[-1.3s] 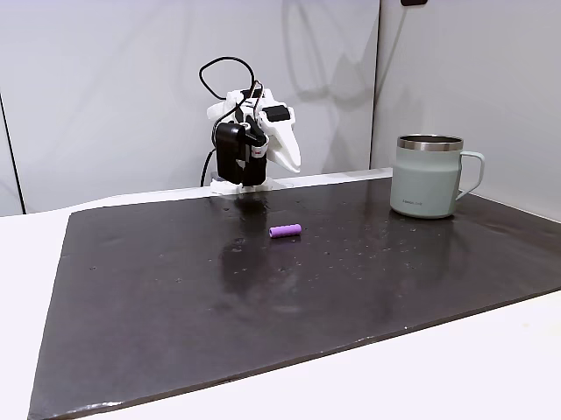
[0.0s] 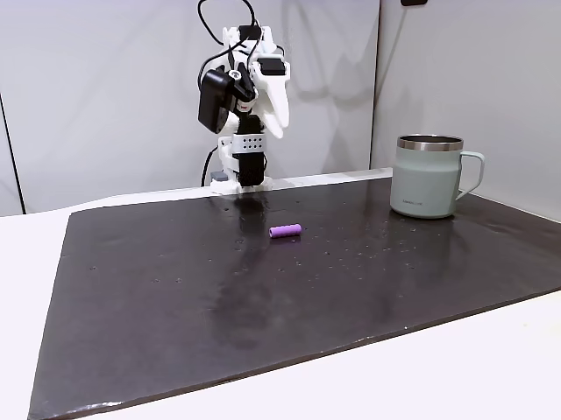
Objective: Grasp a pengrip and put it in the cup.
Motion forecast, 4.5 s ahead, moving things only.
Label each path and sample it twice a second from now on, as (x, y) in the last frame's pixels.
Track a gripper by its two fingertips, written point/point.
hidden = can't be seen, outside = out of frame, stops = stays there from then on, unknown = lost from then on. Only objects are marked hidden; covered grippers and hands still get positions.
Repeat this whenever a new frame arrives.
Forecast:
purple pen grip: (285, 231) (285, 231) (285, 231) (285, 231) (283, 226) (279, 186) (317, 126) (390, 107) (422, 108) hidden
white robot gripper: (285, 127)/(280, 137) (274, 150)/(263, 162) (279, 208)/(266, 206) (288, 227)/(276, 220) (289, 232)/(280, 225) (281, 189)/(277, 185) (321, 127)/(314, 126) (395, 107)/(386, 107) (437, 104)/(419, 110) (462, 96)/(420, 112)

